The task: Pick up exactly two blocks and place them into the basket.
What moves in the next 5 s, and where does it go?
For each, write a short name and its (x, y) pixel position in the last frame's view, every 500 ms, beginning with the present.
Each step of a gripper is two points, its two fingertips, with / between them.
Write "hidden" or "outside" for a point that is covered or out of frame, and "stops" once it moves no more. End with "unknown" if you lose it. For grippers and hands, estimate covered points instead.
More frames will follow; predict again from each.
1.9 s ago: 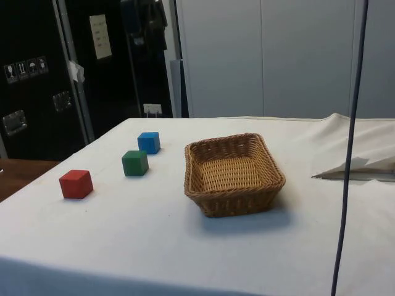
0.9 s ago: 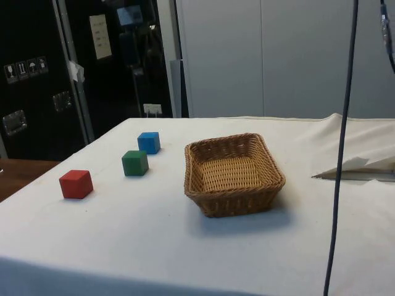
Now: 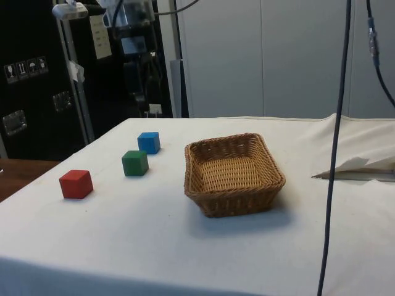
robot gripper: (144, 110)/(157, 97) (129, 123)/(143, 110) (117, 138)/(131, 124) (118, 154)/(131, 140) (121, 164)/(134, 150) (120, 161)/(132, 147) (117, 156)/(129, 142) (119, 155)/(129, 141) (123, 157)/(129, 142) (129, 161)/(132, 147) (134, 163)/(137, 149)

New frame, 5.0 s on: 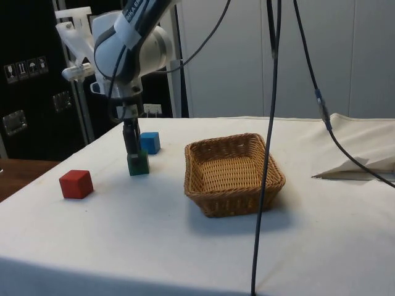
green cube: (138, 162) (136, 151) (134, 139) (132, 128) (142, 117) (153, 106) (169, 104) (189, 110) (206, 123) (221, 138) (224, 155)
robot gripper: (134, 163)/(137, 149) (132, 151)/(136, 139) (130, 139)/(135, 130) (128, 127)/(134, 120) (139, 115)/(144, 109) (150, 104)/(155, 98) (167, 103)/(170, 96) (188, 109)/(189, 102) (205, 120)/(205, 113) (221, 134)/(220, 126) (225, 151)/(223, 142)

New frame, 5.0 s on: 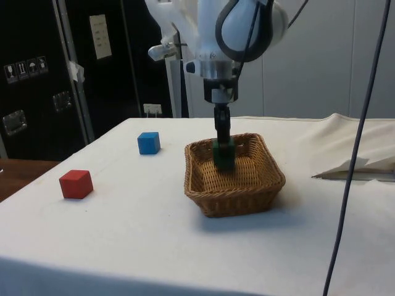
robot gripper: (225, 151)/(223, 142) (224, 156)/(222, 142) (209, 140)/(210, 127) (190, 132)/(194, 119) (171, 126)/(178, 113) (145, 127)/(155, 114) (116, 132)/(129, 118) (92, 138)/(109, 124) (75, 148)/(95, 134) (66, 160)/(87, 146) (58, 174)/(79, 160)

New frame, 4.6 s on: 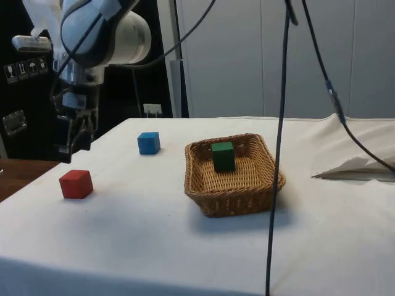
red cube: (77, 184) (77, 184) (77, 184) (76, 184) (76, 184) (76, 184) (78, 177) (86, 159) (93, 142) (108, 128) (124, 113)
robot gripper: (64, 162)/(85, 149) (57, 177)/(77, 163) (55, 184)/(76, 170) (57, 185)/(76, 171) (60, 186)/(75, 173) (62, 186)/(75, 174) (64, 179)/(77, 167) (71, 162)/(85, 150) (78, 144)/(92, 133) (93, 129)/(106, 118) (110, 114)/(122, 104)

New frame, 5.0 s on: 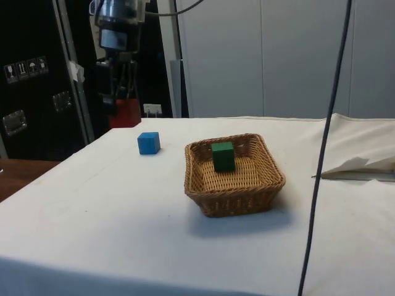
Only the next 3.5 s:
red cube: (124, 113) (146, 117) (169, 129) (192, 142) (212, 157) (220, 170) (220, 174) (219, 177)
robot gripper: (110, 114)/(122, 104) (133, 118)/(144, 108) (158, 131)/(167, 120) (182, 145)/(189, 133) (203, 161)/(208, 148) (210, 173)/(214, 158) (204, 169)/(209, 154) (199, 166)/(204, 149)

